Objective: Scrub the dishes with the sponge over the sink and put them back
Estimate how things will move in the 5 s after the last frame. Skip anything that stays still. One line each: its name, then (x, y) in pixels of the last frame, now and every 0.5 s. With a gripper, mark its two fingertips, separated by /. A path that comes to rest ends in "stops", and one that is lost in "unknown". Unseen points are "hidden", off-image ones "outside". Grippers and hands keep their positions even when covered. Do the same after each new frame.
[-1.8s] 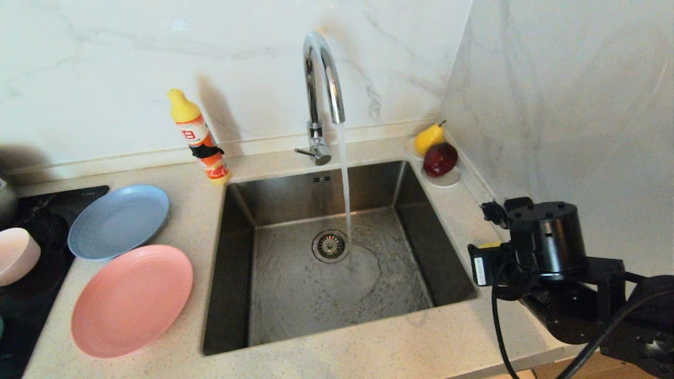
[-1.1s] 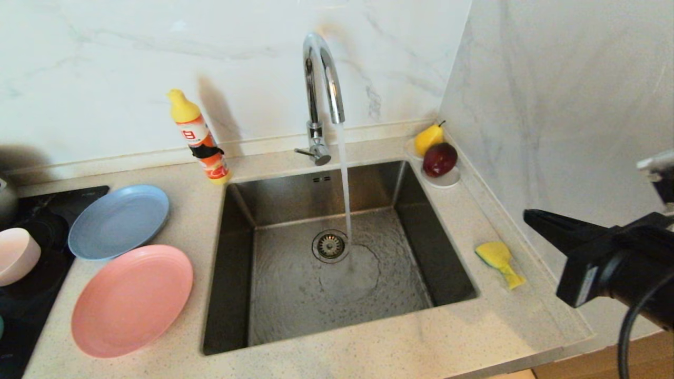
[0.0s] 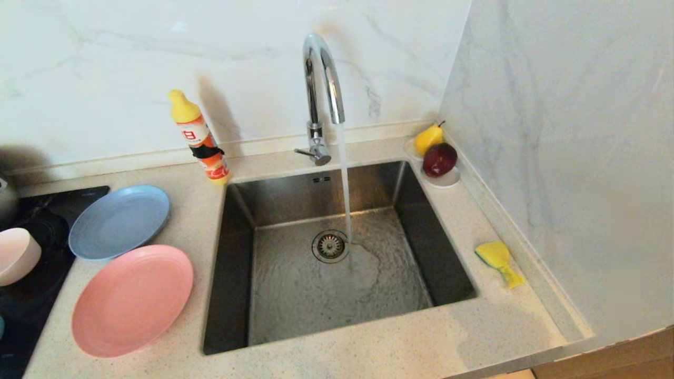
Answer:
robot's left gripper: outside outside outside outside outside outside outside (175, 208)/(175, 208) (271, 200)/(271, 200) (297, 193)/(297, 192) (298, 171)/(298, 170)

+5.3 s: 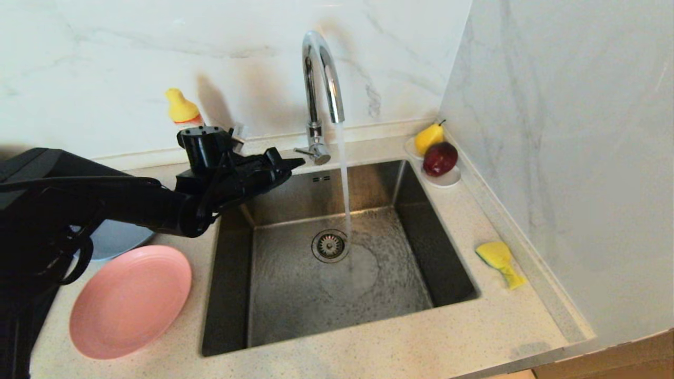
robot's left gripper: (299, 161)/(299, 161) (302, 155)/(302, 154) (300, 146)/(301, 146) (296, 144)/(296, 144) (288, 141)/(288, 141) (275, 118)/(276, 118) (159, 97)/(160, 97) outside outside (9, 163)/(10, 163) (18, 213)/(31, 206)

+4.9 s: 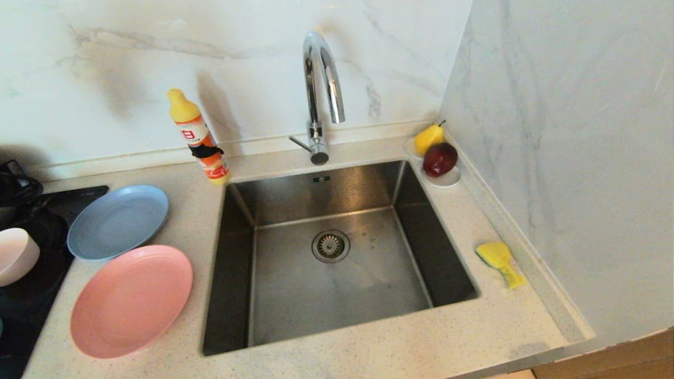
blue plate: (119, 222) (119, 222) (119, 222) (119, 222) (120, 222) (125, 218) (131, 214) (136, 205) (112, 186) (101, 207) (95, 243)
robot's left gripper: (16, 200)/(18, 199) (24, 239)/(57, 217) (41, 254)/(80, 222) (50, 260)/(90, 223) (61, 254)/(98, 216) (68, 250)/(105, 214) (83, 240)/(102, 223) (90, 230)/(91, 230) (57, 209)/(57, 208) (21, 196)/(21, 195) (15, 243)/(15, 242)

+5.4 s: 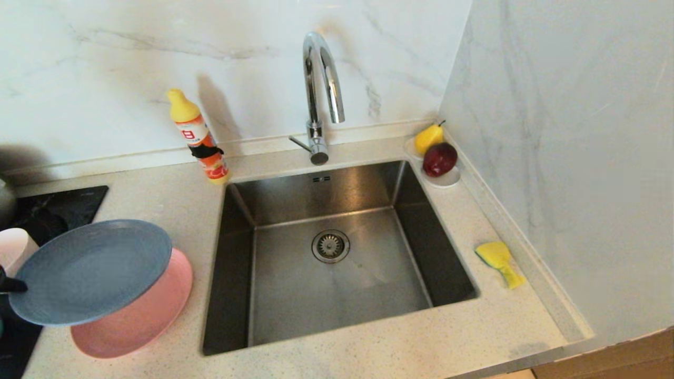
blue plate: (91, 272) (91, 301) (105, 305) (112, 307) (118, 301) (111, 296) (104, 294) (97, 293) (91, 293) stops
pink plate: (132, 301) (132, 301) (132, 301) (132, 301) (132, 301) (117, 298) (106, 297) (100, 296) (94, 295) stops
robot's left gripper: (10, 293)/(11, 292) (10, 326)/(11, 325) (28, 329)/(29, 328) (42, 332)/(42, 331) (50, 324)/(51, 324) (54, 323)/(55, 323) (33, 316)/(34, 316) (25, 313)/(26, 313) (11, 317)/(29, 307) outside/(29, 284) outside

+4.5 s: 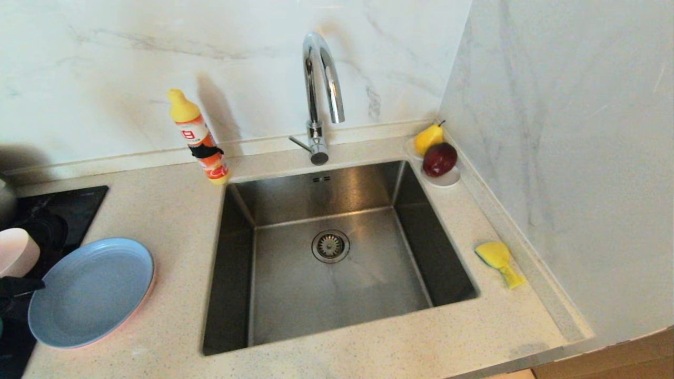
pale pink bowl: (6, 257) (6, 257) (6, 257) (6, 257) (6, 257) (6, 257) (5, 255) (2, 254) (2, 249) (6, 241) (29, 244)
robot's left gripper: outside/(31, 286) outside outside outside outside/(32, 235) outside/(41, 237) outside/(43, 241) (18, 249)/(19, 248) (15, 243)/(15, 243) (21, 222)/(22, 221) (55, 232)/(56, 231)

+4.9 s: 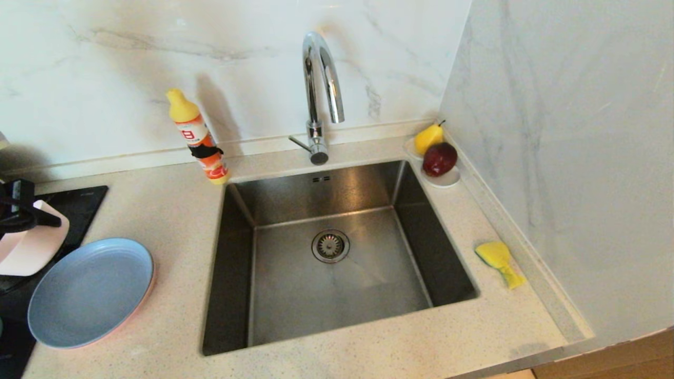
pale pink bowl: (25, 239) (53, 274) (64, 279) (69, 278) stops
robot's left gripper: (49, 225)/(50, 225) (79, 265)/(79, 265) (89, 269)/(90, 269) (96, 272)/(97, 272) (90, 270)/(116, 265) (65, 232)/(104, 222) (13, 213)/(14, 213) outside outside outside outside

